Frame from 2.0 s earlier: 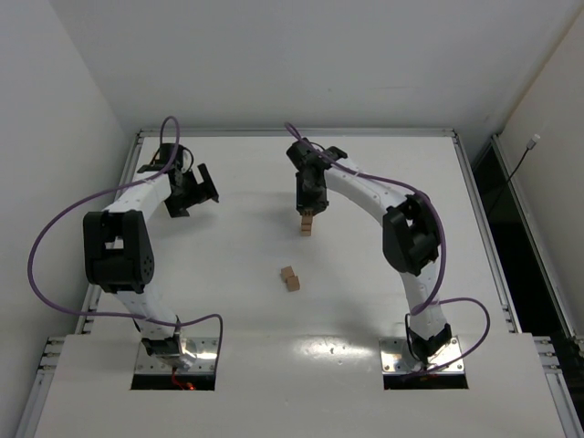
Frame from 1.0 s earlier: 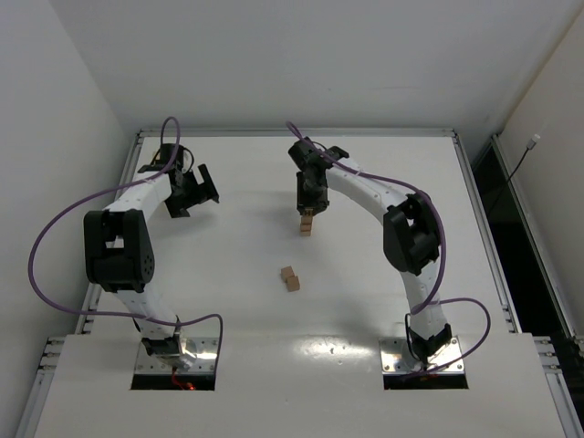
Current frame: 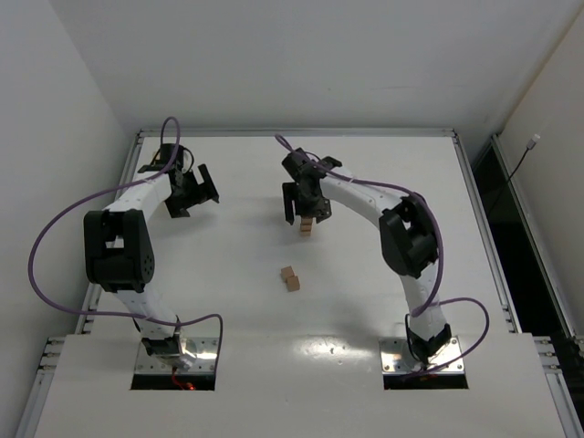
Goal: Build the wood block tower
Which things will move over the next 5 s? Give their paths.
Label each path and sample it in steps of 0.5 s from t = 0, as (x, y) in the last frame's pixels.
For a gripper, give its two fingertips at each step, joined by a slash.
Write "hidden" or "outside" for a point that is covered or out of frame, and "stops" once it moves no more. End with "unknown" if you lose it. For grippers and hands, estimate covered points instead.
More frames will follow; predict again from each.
robot's left gripper: (193, 214)/(219, 201) (200, 216)/(228, 210) (273, 254)/(287, 271) (284, 263)/(294, 284) (288, 262)/(287, 287) (296, 262)/(281, 283) (300, 265)/(286, 275) (291, 275)/(277, 284) (293, 272)/(279, 282) (294, 272)/(284, 280) (292, 271)/(286, 276)
robot's right gripper: (293, 223)/(314, 221) (316, 234)/(341, 220) (395, 232)/(424, 225) (410, 233)/(439, 230) (409, 235)/(437, 233) (410, 236)/(438, 234) (413, 236)/(441, 236) (412, 238)/(439, 238) (410, 239)/(436, 239) stops

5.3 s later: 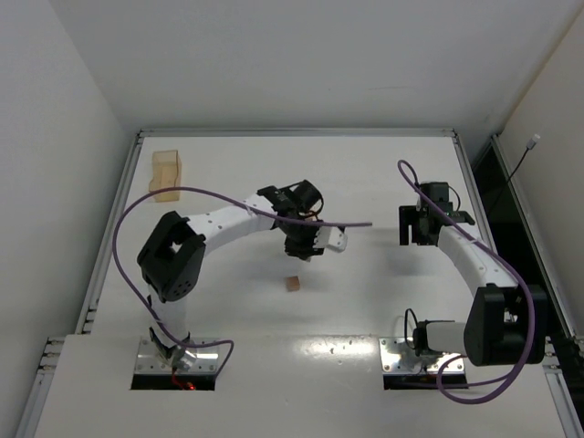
plain wooden cube: (306, 255) (327, 229) (311, 214) (307, 209) stops
robot's left gripper: (308, 253)/(307, 260) (324, 225)/(329, 229) (307, 208)/(314, 210) (305, 206)/(312, 209) (305, 209)/(311, 212) (305, 211)/(312, 214) (305, 210)/(311, 213) (299, 207)/(316, 215) (294, 185)/(320, 195) (199, 163)/(229, 156) (186, 177)/(214, 168)
robot's right gripper: (406, 240)/(431, 240) (403, 241)/(427, 241) (403, 240)/(427, 241) (403, 240)/(428, 241) (404, 240)/(428, 241) (404, 240)/(428, 241) (403, 240)/(427, 241) (402, 240)/(426, 241) (390, 240)/(413, 237) (330, 272)/(331, 249) (298, 293)/(292, 277)

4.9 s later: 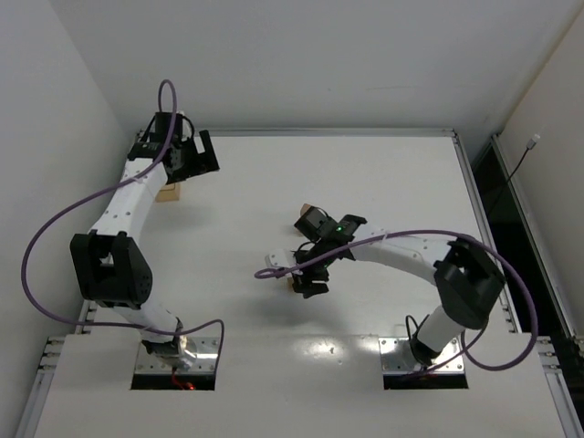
plain wooden cube: (293, 284) hidden hidden hidden hidden (309, 205) stops
robot's right gripper: (303, 296)/(297, 281) (293, 288)/(289, 272) (291, 295)/(287, 280) (292, 288)/(291, 281) (286, 214)/(290, 209) (305, 206)/(311, 203) (303, 206)/(309, 203) (303, 206)/(309, 203) (302, 205)/(308, 203) (301, 206)/(310, 202) (291, 209)/(316, 195)

